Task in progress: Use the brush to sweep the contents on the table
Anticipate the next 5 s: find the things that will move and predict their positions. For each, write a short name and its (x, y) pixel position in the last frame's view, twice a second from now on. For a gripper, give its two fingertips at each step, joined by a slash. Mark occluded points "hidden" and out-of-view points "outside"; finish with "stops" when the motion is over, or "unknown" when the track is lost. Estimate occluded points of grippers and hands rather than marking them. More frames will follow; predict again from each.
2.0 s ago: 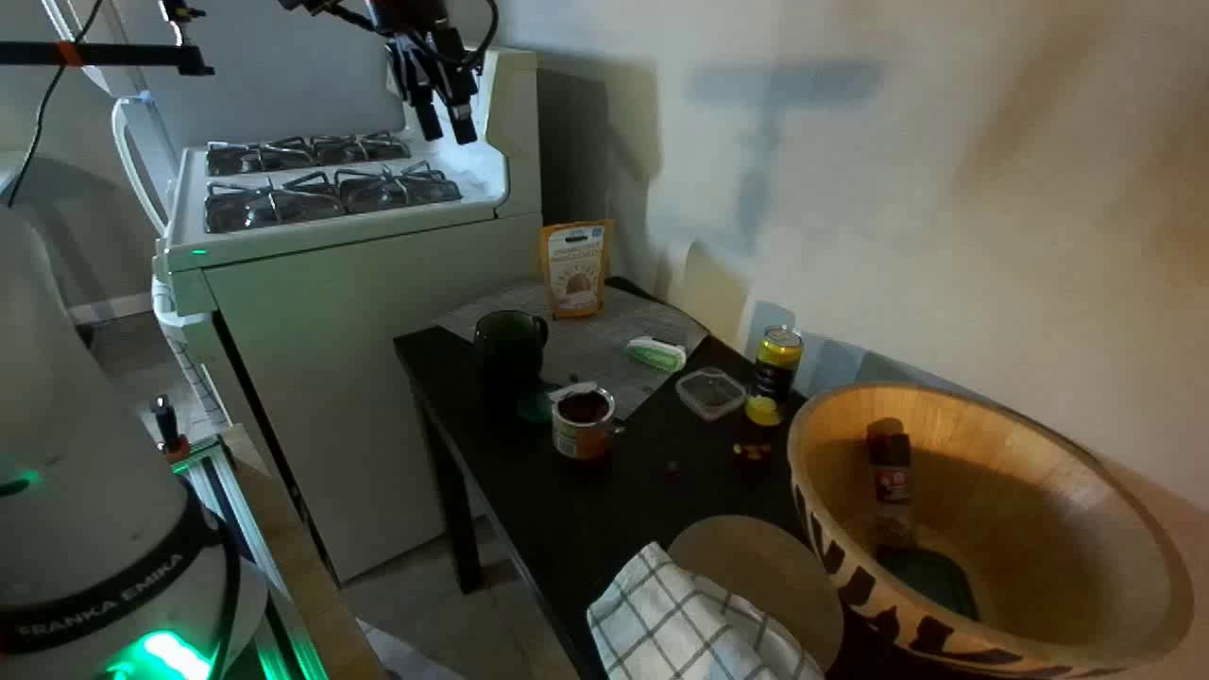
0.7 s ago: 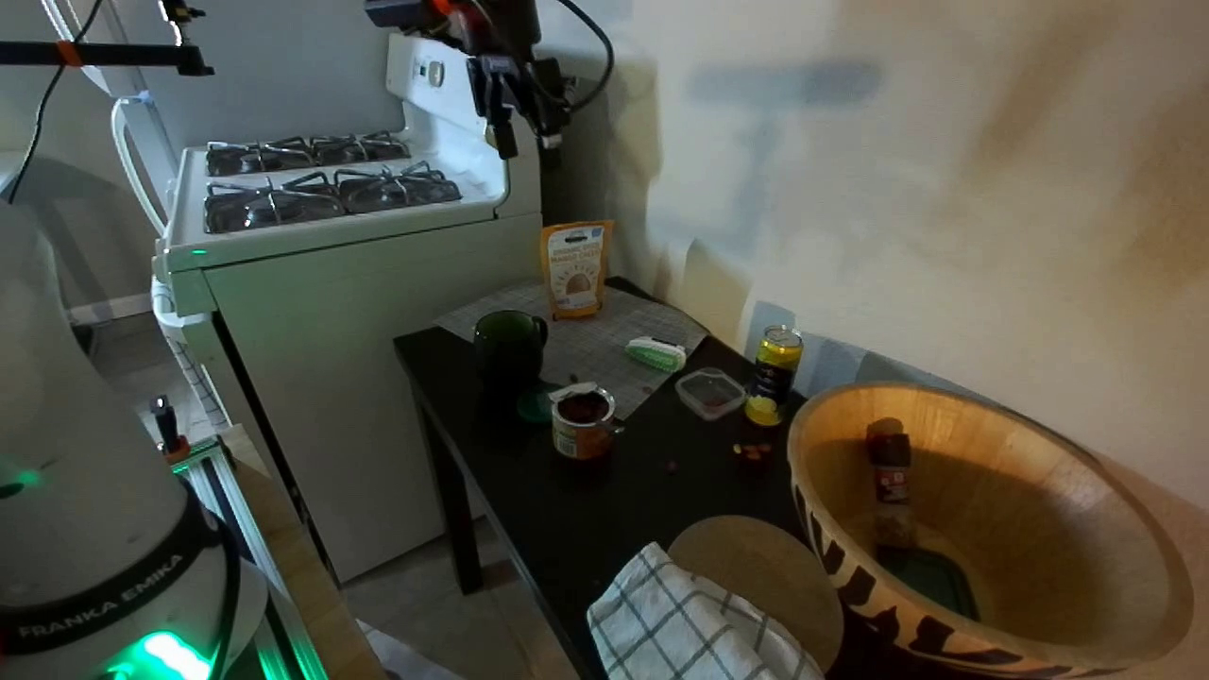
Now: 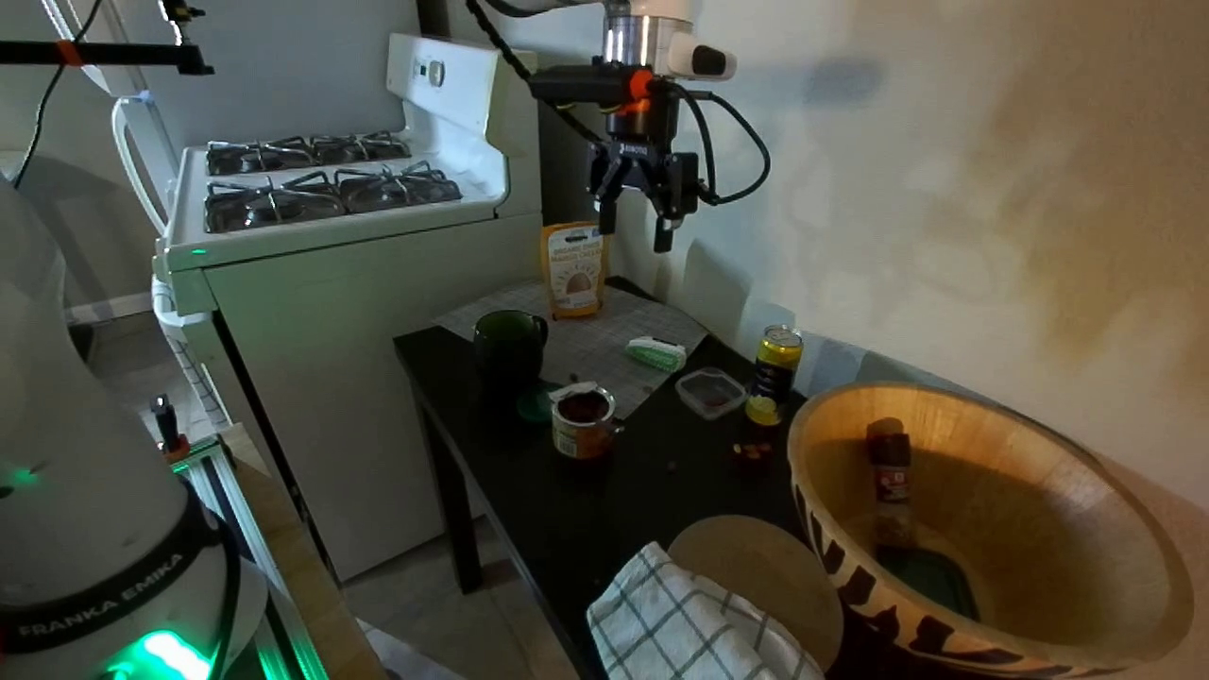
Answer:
gripper: (663, 251)/(611, 236) (658, 257)/(614, 239) (647, 318)/(599, 303) (652, 318)/(603, 304) (702, 292)/(649, 289) (685, 314)/(636, 307) (687, 333)/(640, 321) (682, 343)/(635, 330) (677, 348)/(630, 333) (670, 345)/(623, 331) (642, 347)/(595, 331)

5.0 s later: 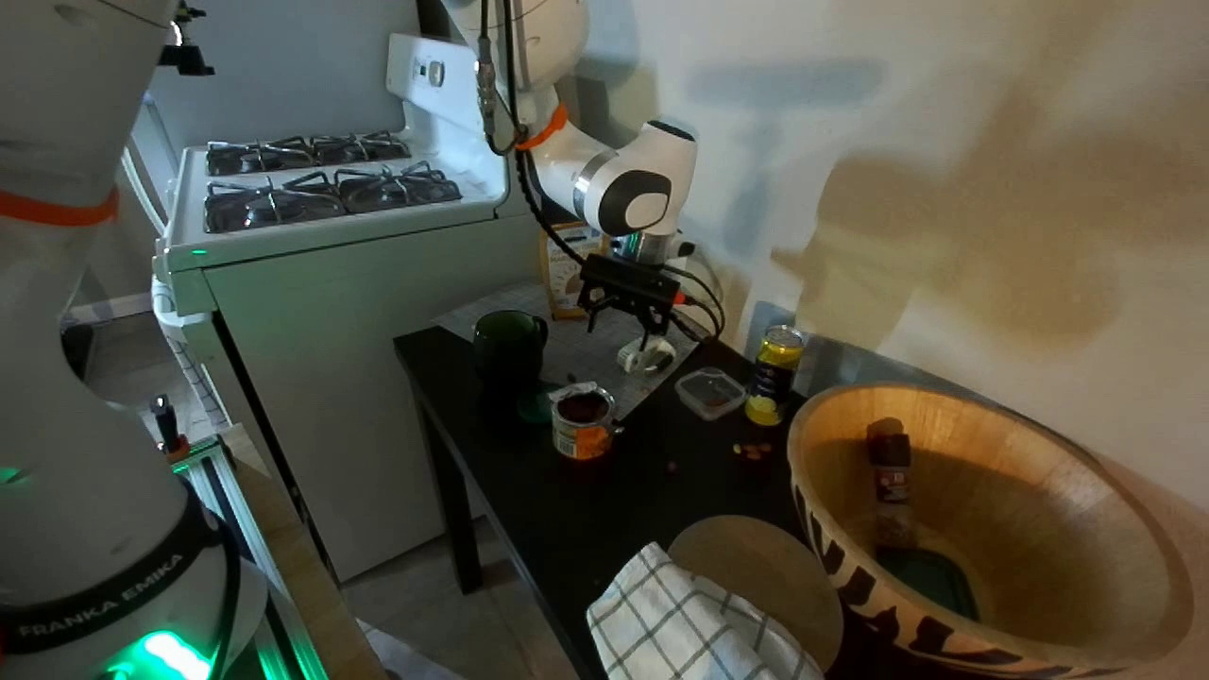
gripper: (642, 347)/(595, 331) (643, 345)/(595, 330) (659, 346)/(615, 323) (665, 362)/(630, 330) (676, 377)/(645, 345) (670, 374)/(647, 350) (660, 376)/(644, 358) (663, 376)/(654, 366) (665, 372)/(658, 367) (661, 344)/(653, 344) (666, 335)/(660, 338)

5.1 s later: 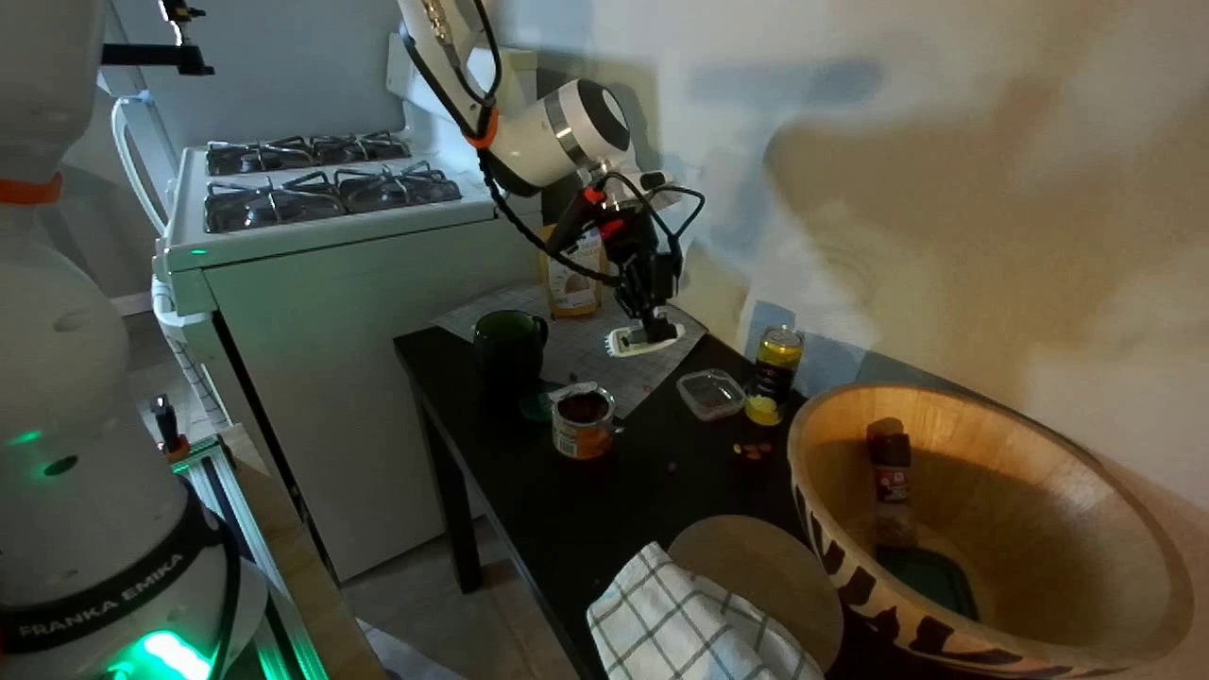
white and green scrub brush: (644, 338) (650, 347) (657, 353) (644, 373) (644, 383) (659, 395) (668, 407) (691, 441) stops
gripper: (667, 335)/(661, 339) (670, 350)/(664, 354) (678, 355)/(672, 357) (663, 371)/(657, 375) (661, 381)/(656, 385) (675, 389)/(671, 395) (682, 393)/(676, 402) (689, 390)/(679, 405) (691, 351)/(674, 372) (700, 330)/(683, 334) (699, 331)/(678, 322)

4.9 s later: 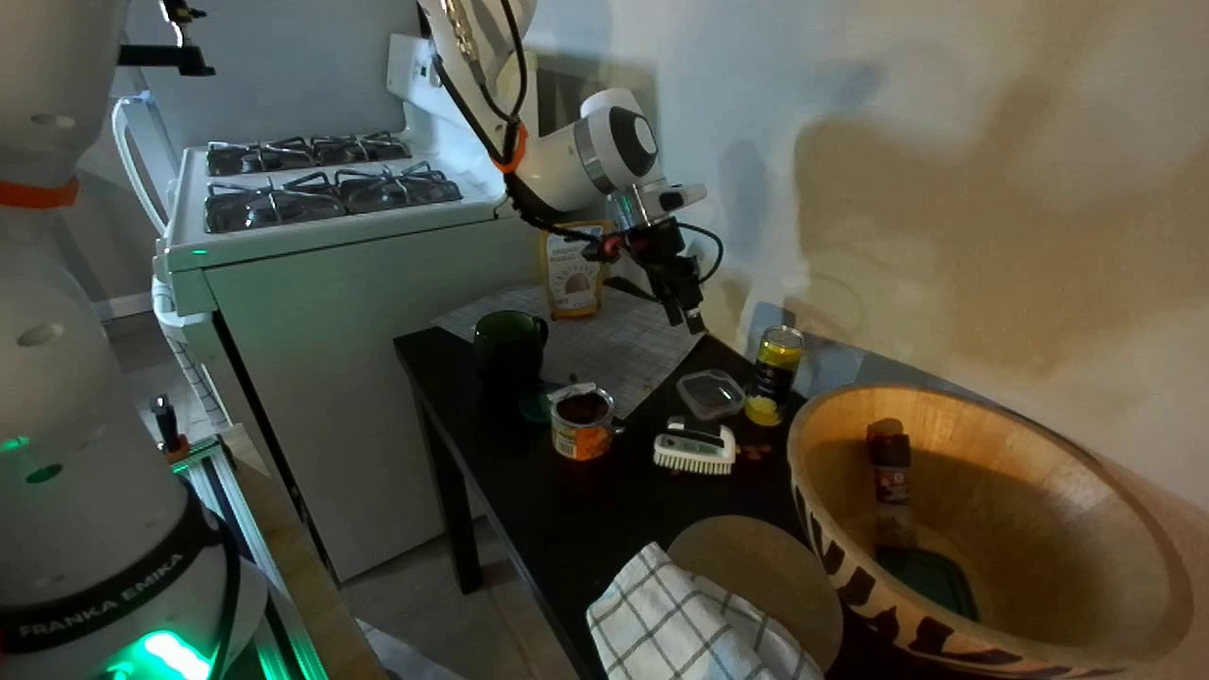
gripper: (700, 329)/(680, 323) (698, 331)/(674, 321) (730, 370)/(716, 352) (706, 403)/(701, 373) (708, 400)/(703, 370) (715, 410)/(708, 379) (715, 409)/(708, 378) (716, 408)/(709, 377) (720, 420)/(710, 386) (722, 440)/(710, 403) (712, 445)/(705, 417)

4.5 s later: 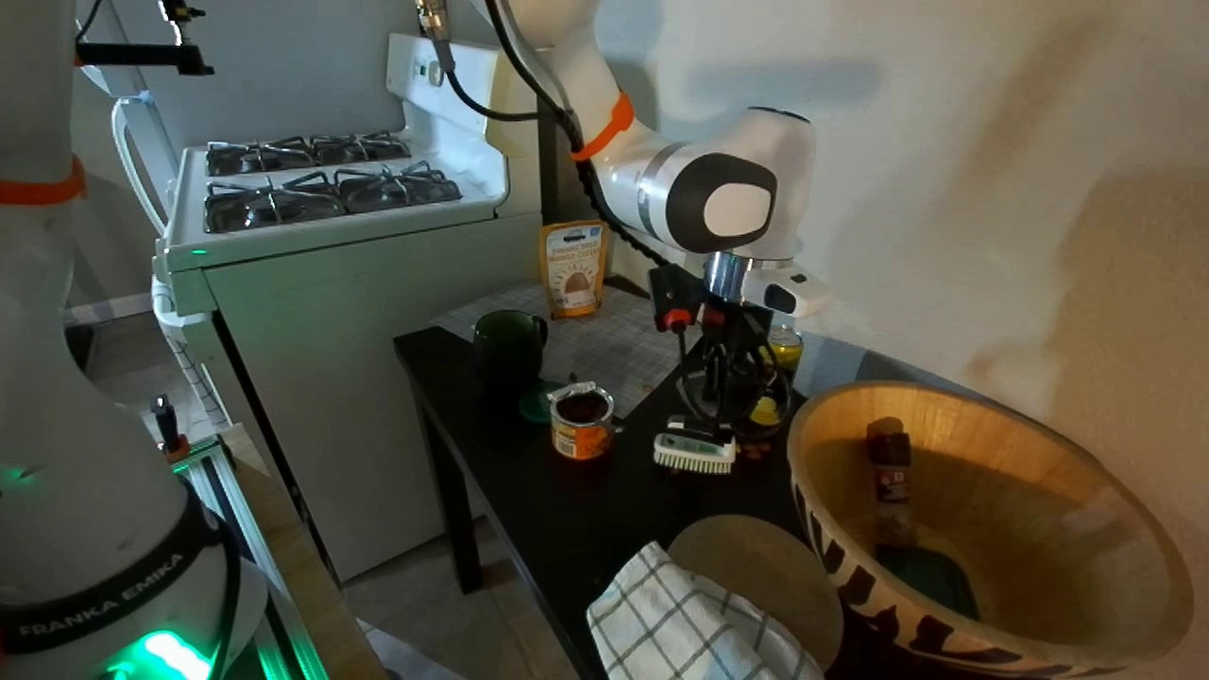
white and green scrub brush: (695, 448) (694, 448) (694, 449) (695, 450) (699, 453) (702, 437) (706, 417) (711, 410) (720, 402) (734, 405) (748, 419)
clear plastic container: (710, 393) (710, 393) (710, 393) (710, 393) (710, 393) (710, 393) (711, 391) (712, 386) (719, 378) (727, 374) (729, 376)
yellow and black drink can: (773, 376) (773, 376) (773, 376) (773, 376) (773, 376) (773, 376) (774, 376) (778, 375) (786, 371) (801, 371) (815, 374)
gripper: (724, 440)/(711, 402) (711, 444)/(705, 416) (722, 449)/(716, 425) (732, 455)/(728, 438) (739, 458)/(736, 447) (741, 441)/(739, 430) (739, 426)/(740, 416) (739, 423)/(741, 414) (749, 398)/(752, 389) (766, 415)/(770, 406) (778, 423)/(783, 414)

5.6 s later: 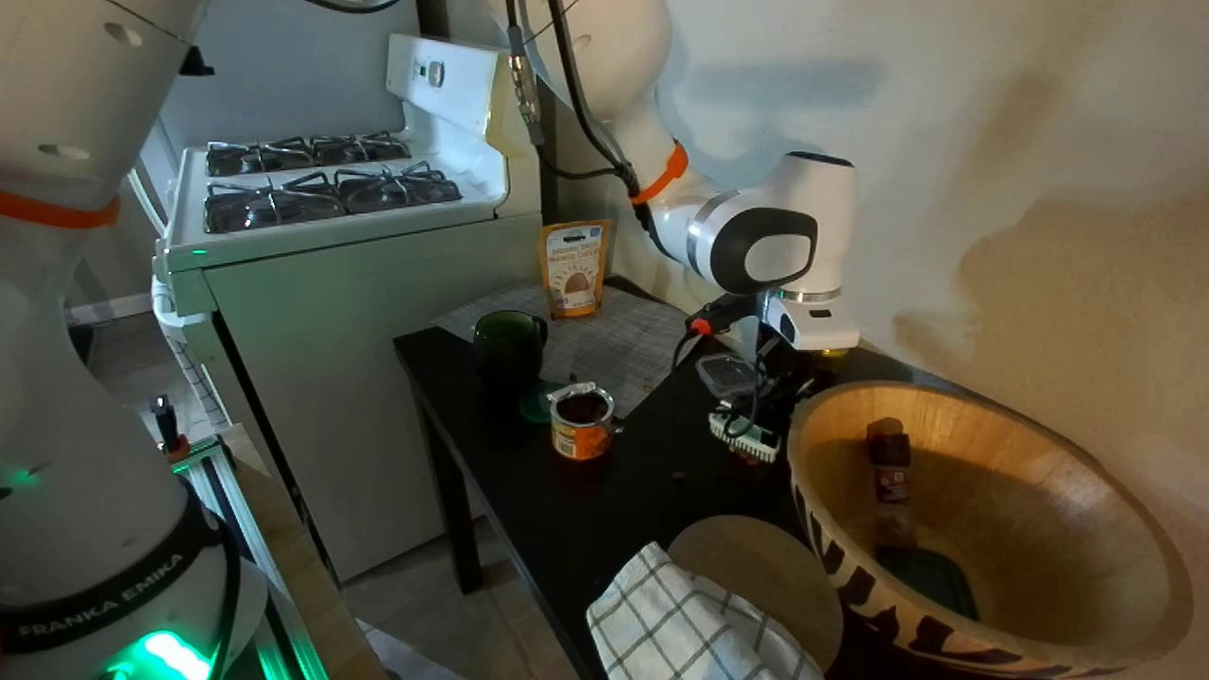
white and green scrub brush: (744, 433) (720, 435) (726, 436) (748, 435) (769, 434) (753, 441) (719, 445) (688, 453) (685, 444) (688, 431) (691, 419)
small pile of brown nuts: (746, 453) (728, 459) (722, 461) (722, 461) (722, 461) (722, 461) (714, 466) (680, 479) (671, 482) stops
gripper: (771, 443)/(778, 435) (737, 449)/(745, 441) (742, 438)/(751, 430) (784, 430)/(796, 422) (788, 447)/(799, 439) (773, 456)/(785, 449) (733, 462)/(745, 458) (699, 485)/(712, 483) (695, 480)/(708, 477) (704, 460)/(718, 455) (710, 440)/(724, 436)

